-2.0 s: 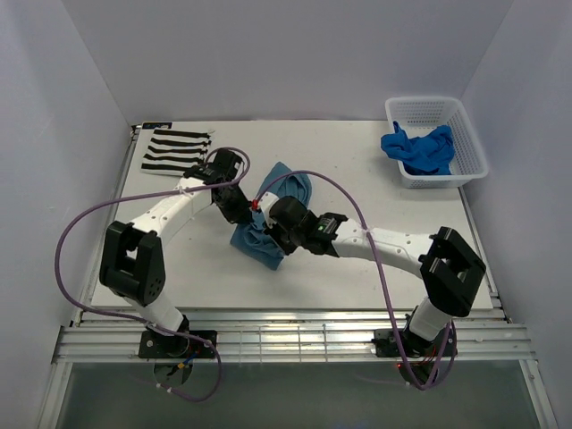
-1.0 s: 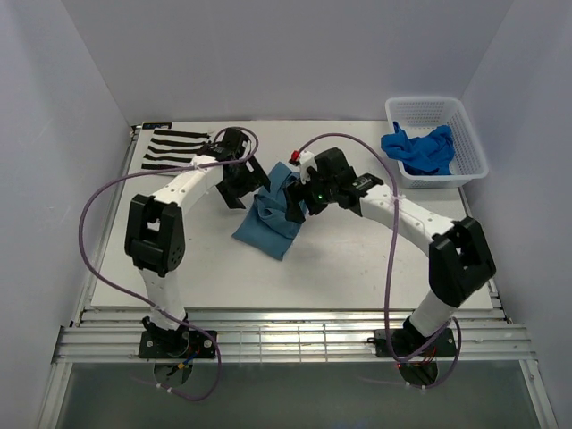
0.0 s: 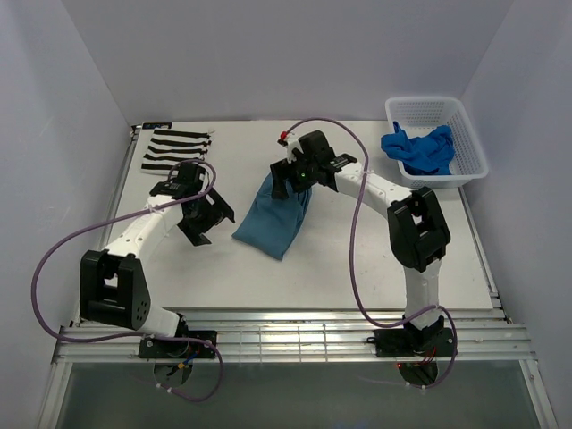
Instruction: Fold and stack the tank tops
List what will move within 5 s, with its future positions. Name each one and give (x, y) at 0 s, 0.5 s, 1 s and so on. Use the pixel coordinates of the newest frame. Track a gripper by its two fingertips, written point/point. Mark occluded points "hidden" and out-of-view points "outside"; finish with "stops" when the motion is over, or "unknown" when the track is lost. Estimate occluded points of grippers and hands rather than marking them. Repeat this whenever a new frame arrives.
teal tank top: (273, 214) (273, 214) (283, 215) (277, 228) (271, 240) (265, 253) (265, 254) (266, 255) (267, 255) stops
robot's left gripper: (211, 241)/(233, 222) (229, 246)/(250, 231) (245, 241)/(245, 241) (232, 245)/(232, 245) (243, 217)/(243, 217) (242, 219)/(242, 219) (217, 258)/(217, 258) (228, 240)/(228, 240) (259, 223)/(263, 220) (250, 219)/(275, 206) (193, 236)/(217, 216)
robot's right gripper: (272, 197)/(291, 187) (264, 257)/(278, 235) (271, 263)/(273, 260) (266, 274)/(266, 273) (288, 241)/(288, 241) (276, 261)/(276, 261) (248, 302)/(248, 301) (272, 271)/(272, 271) (300, 252)/(301, 251) (301, 253)/(319, 244) (247, 313)/(261, 294)

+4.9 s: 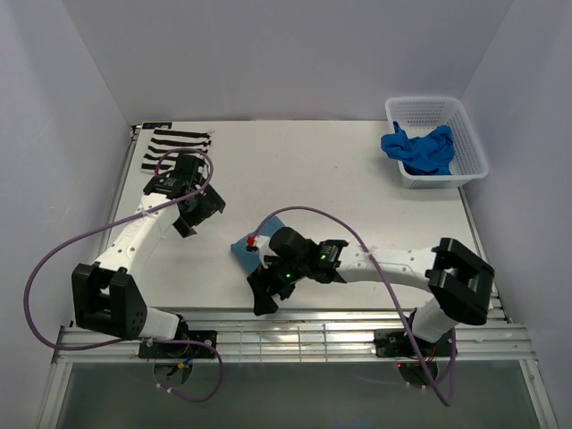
teal tank top: (271, 255) (271, 255) (281, 240) (283, 237) (290, 238) (269, 201) (227, 165) (210, 150) (203, 141) (195, 134) (185, 138)
robot's left gripper: (197, 232)/(221, 213) (199, 237)/(223, 220) (229, 248)/(252, 234) (250, 245)/(270, 233) (276, 244)/(276, 244) (256, 197)/(257, 197) (211, 157)/(212, 157) (199, 135)/(200, 136) (187, 129)/(188, 129) (184, 124)/(185, 124) (171, 132)/(171, 132)
robot's right gripper: (254, 312)/(268, 293) (251, 305)/(266, 287) (293, 274)/(309, 258) (304, 273)/(320, 255) (313, 262)/(332, 244) (322, 254)/(342, 237) (336, 236)/(359, 222) (340, 227)/(365, 215) stops

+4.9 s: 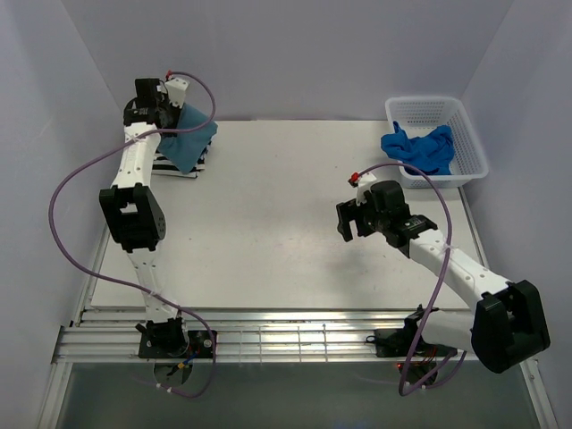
teal tank top: (186, 137) (176, 146) (171, 148) stops
bright blue tank top: (421, 150) (421, 150) (421, 150) (421, 150) (420, 151) (412, 145) (389, 142) (317, 173) (270, 222) (310, 251) (313, 253)
robot's left gripper: (173, 129)/(173, 129) (160, 142)/(163, 143) (131, 144)/(157, 143) (156, 128)/(178, 115) (202, 161)/(223, 151) (212, 158)/(233, 147) (217, 141)/(237, 131) (213, 158)/(234, 147) (188, 204)/(213, 189) (204, 259)/(228, 243) (242, 257)/(266, 245)
robot's right gripper: (339, 228)/(362, 217) (337, 224)/(361, 213) (339, 199)/(365, 191) (405, 137)/(431, 147) (420, 156)/(442, 166) (411, 139)/(412, 139) (396, 109)/(396, 109) (306, 137)/(306, 137) (322, 181)/(328, 179) (366, 228)/(393, 229) (348, 214)/(374, 212)

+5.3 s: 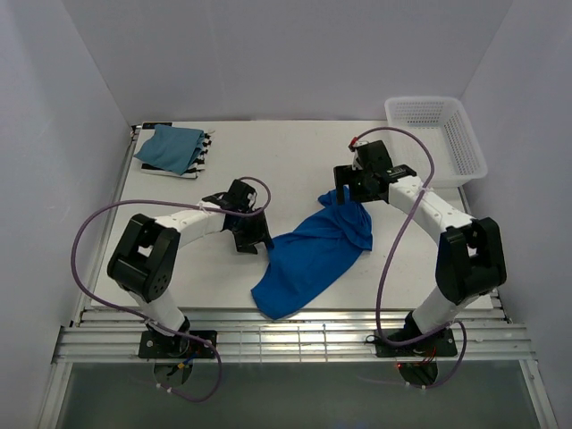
bright blue tank top: (313, 253) (310, 253) (301, 253) (295, 219) (307, 219) (295, 245) (291, 246) (291, 246) (291, 246) (286, 235) (279, 217)
robot's left gripper: (258, 252)/(274, 246) (267, 244)/(267, 244) (259, 236)/(259, 236) (218, 194)/(218, 194) (208, 191)/(208, 191) (237, 216)/(237, 216) (243, 209)/(243, 209) (242, 212)/(242, 212) (242, 212)/(242, 212) (239, 205)/(239, 205) (204, 163)/(204, 163)
robot's right gripper: (337, 200)/(363, 198) (327, 195)/(352, 191) (339, 199)/(339, 199) (402, 156)/(402, 156) (406, 174)/(406, 174) (366, 199)/(378, 201) (334, 236)/(350, 235) (325, 255)/(338, 253) (322, 244)/(333, 244) (333, 225)/(333, 225) (370, 181)/(370, 181)

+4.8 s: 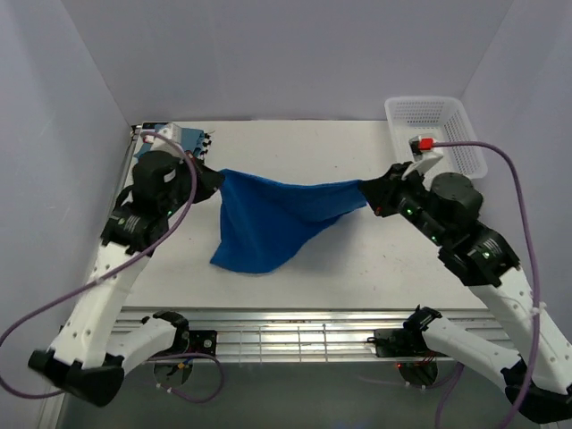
bright blue tank top: (276, 215) (284, 220) (300, 118) (301, 148) (305, 193) (305, 212) (296, 217) (294, 221) stops
robot's left gripper: (223, 175)/(223, 175) (211, 142)/(211, 142) (227, 87)/(227, 87) (239, 214)/(255, 210) (229, 234)/(255, 221) (227, 234)/(251, 222) (220, 253)/(243, 239) (228, 267)/(252, 252) (241, 287)/(264, 273) (259, 280)/(264, 278) (263, 277)/(263, 277)
robot's right gripper: (359, 183)/(359, 183) (362, 162)/(362, 162) (377, 73)/(377, 73) (369, 207)/(373, 206) (360, 232)/(384, 230) (345, 233)/(366, 234) (345, 250)/(366, 251) (360, 238)/(384, 243) (361, 261)/(385, 269) (364, 264)/(388, 273) (362, 267)/(387, 276)

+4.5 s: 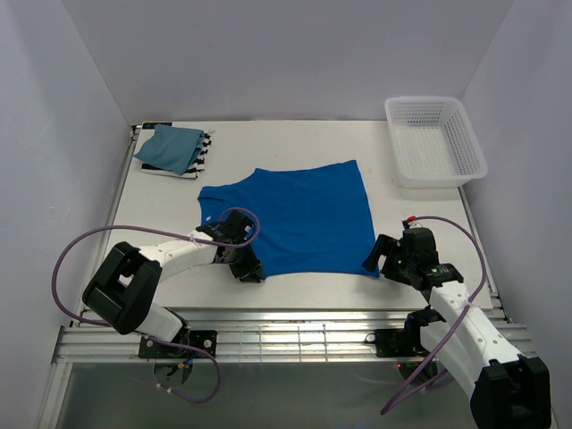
bright blue tank top: (294, 222) (294, 222) (294, 221) (292, 217) (291, 213) (289, 211) (289, 210) (287, 214) (284, 228) (282, 247) (282, 248)
robot's left gripper: (259, 280)/(264, 278) (263, 277)/(263, 277) (257, 274)/(257, 274) (260, 264)/(260, 264) (261, 236)/(261, 236) (257, 221)/(257, 221) (245, 223)/(268, 211) (258, 229)/(282, 218) (249, 259)/(273, 245) (247, 230)/(272, 216) (236, 210)/(261, 201)
robot's right gripper: (364, 264)/(388, 273) (362, 266)/(387, 276) (365, 270)/(373, 274) (372, 267)/(372, 267) (370, 237)/(370, 237) (367, 218)/(368, 218) (351, 198)/(374, 205) (340, 219)/(362, 224) (343, 248)/(364, 253) (349, 229)/(373, 234) (347, 193)/(373, 196)

